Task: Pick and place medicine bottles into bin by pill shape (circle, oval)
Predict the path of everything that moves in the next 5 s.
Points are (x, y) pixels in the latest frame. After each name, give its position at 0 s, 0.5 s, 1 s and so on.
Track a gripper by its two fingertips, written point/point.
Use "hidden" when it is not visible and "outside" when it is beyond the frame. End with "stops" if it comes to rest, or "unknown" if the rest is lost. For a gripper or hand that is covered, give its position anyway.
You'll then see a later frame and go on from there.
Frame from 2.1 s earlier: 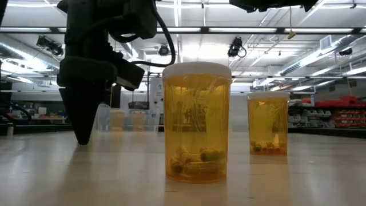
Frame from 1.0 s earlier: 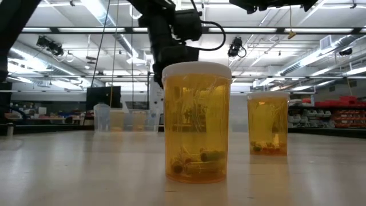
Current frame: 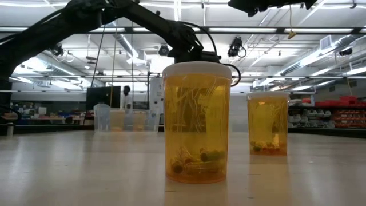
robot's left gripper: (185, 126)/(186, 126) (189, 125)/(190, 125) (188, 132)/(189, 132) (186, 132)/(187, 133) (183, 119)/(183, 120) (179, 89)/(180, 89) (169, 91)/(167, 91) (153, 70)/(150, 70) (151, 46)/(148, 46) (146, 43)/(145, 43) (149, 17)/(148, 15)
robot's right gripper: (231, 0)/(228, 4) (231, 1)/(228, 5) (231, 1)/(228, 5) (231, 1)/(228, 5) (231, 2)/(228, 6) (231, 2)/(229, 6) outside outside/(219, 6) (202, 44)/(205, 48) (183, 75)/(188, 76) (177, 93)/(183, 94)

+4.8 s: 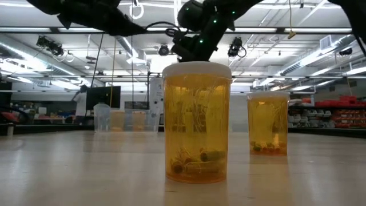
robot's left gripper: (147, 32)/(146, 31) (149, 8)/(148, 6) (150, 4)/(149, 2) stops
robot's right gripper: (179, 85)/(184, 86) (177, 108)/(184, 108) (182, 117)/(191, 116) (184, 127)/(190, 125) (189, 123)/(193, 122) (190, 98)/(194, 99) (197, 72)/(201, 73) (213, 73)/(218, 74) (234, 96)/(238, 95) (235, 114)/(239, 113) (233, 124)/(238, 123)

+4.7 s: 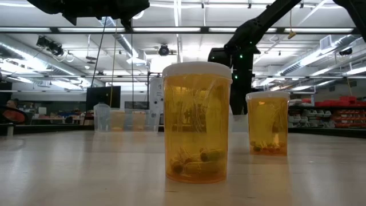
amber pill bottle with white cap: (268, 124) (268, 124) (268, 124) (268, 124) (268, 124) (268, 124) (268, 124) (268, 124) (268, 124) (265, 124) (254, 124)
robot's right gripper: (236, 120)/(241, 119) (233, 125)/(239, 125) (231, 125)/(239, 125) (225, 115)/(236, 115) (219, 96)/(229, 96) (225, 88)/(232, 88) (233, 75)/(241, 79) (271, 68)/(279, 75) (326, 109)/(327, 111) (284, 126)/(293, 125) (254, 125)/(265, 124)

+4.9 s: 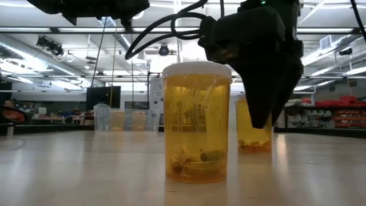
robot's right gripper: (260, 125)/(271, 124) (236, 124)/(247, 123) (209, 123)/(220, 122) (196, 123)/(206, 122) (190, 123)/(199, 122) (186, 121)/(195, 121) (186, 121)/(195, 121) (190, 104)/(200, 106) (196, 70)/(203, 80) (181, 34)/(192, 59) (154, 19)/(168, 55)

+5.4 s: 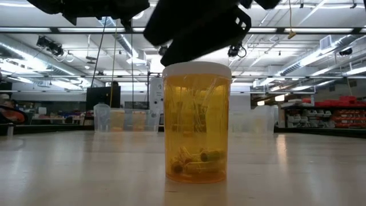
amber pill bottle with white cap: (197, 122) (197, 122) (200, 123) (192, 123) (174, 122) (162, 122) stops
robot's right gripper: (157, 37)/(168, 62) (164, 46)/(173, 69) (181, 75)/(186, 91) (180, 90)/(186, 97) (155, 103)/(165, 104) (150, 112)/(160, 112) (151, 115)/(160, 115) (151, 115)/(161, 116) (147, 112)/(157, 113) (142, 103)/(153, 105) (162, 90)/(171, 90)

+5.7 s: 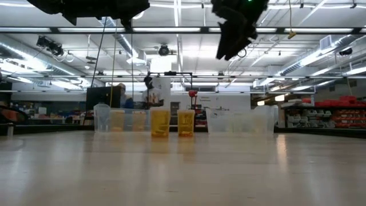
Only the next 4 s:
robot's left gripper: (150, 5)/(149, 2) outside (154, 17)/(153, 14) (153, 55)/(154, 52) (142, 77)/(143, 70) (135, 109)/(135, 108) (149, 116)/(152, 116) (159, 117)/(164, 118) (160, 116)/(164, 117)
robot's right gripper: (217, 59)/(224, 61) (232, 27)/(238, 31) (245, 2)/(246, 6) (240, 8)/(239, 11) (234, 13)/(236, 15) (235, 16)/(236, 20) stops

